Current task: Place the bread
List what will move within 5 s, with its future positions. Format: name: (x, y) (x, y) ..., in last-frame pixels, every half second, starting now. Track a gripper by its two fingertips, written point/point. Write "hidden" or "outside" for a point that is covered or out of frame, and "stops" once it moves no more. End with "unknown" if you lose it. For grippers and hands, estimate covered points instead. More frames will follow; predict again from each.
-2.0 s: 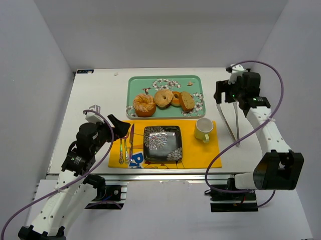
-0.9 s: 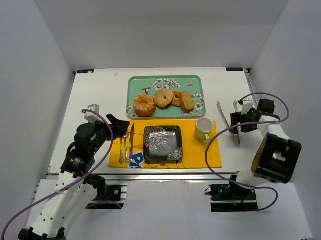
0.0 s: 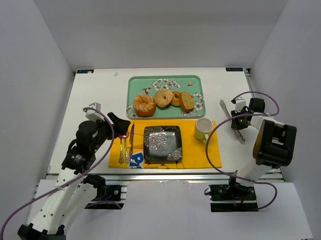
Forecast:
metal tongs: (232, 121) (210, 89) (177, 92) (162, 96) (164, 97) (165, 101) (163, 96) (180, 134) (181, 134) (185, 105) (183, 94)
large sugared round bread: (144, 105) (144, 105) (144, 105) (144, 105) (144, 105) (144, 105) (138, 99) (153, 142) (156, 143) stops
robot's left gripper: (117, 124)/(129, 121) (115, 123)/(128, 120) (111, 125)/(123, 121) (108, 125)/(121, 121) stops
robot's right gripper: (233, 127)/(234, 126) (208, 97)/(212, 94) (180, 97)/(184, 94) (167, 103)/(172, 99) (167, 106)/(172, 102) (169, 105)/(169, 105) (167, 100)/(168, 99) (184, 137)/(185, 136) (186, 139)/(189, 133) (186, 111)/(190, 108) (184, 100)/(190, 97)

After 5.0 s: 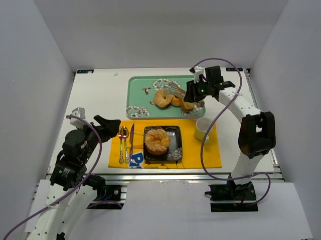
metal tongs: (183, 94) (184, 97) (187, 94) (187, 112) (187, 134) (187, 132) (189, 125) (209, 106) (229, 115) (233, 120) (235, 120)
pale bagel: (164, 98) (163, 98) (165, 95) (155, 112) (157, 137) (157, 136) (160, 136) stops
robot's right gripper: (184, 100)/(190, 98) (186, 101)/(188, 100) (189, 98)/(190, 98) (191, 119)/(191, 118) (191, 138)/(192, 137) (191, 139)/(193, 136) (193, 132)/(196, 128) (211, 111)/(212, 111) (233, 114)/(234, 114) (232, 128)/(239, 128) (232, 126)/(246, 125)

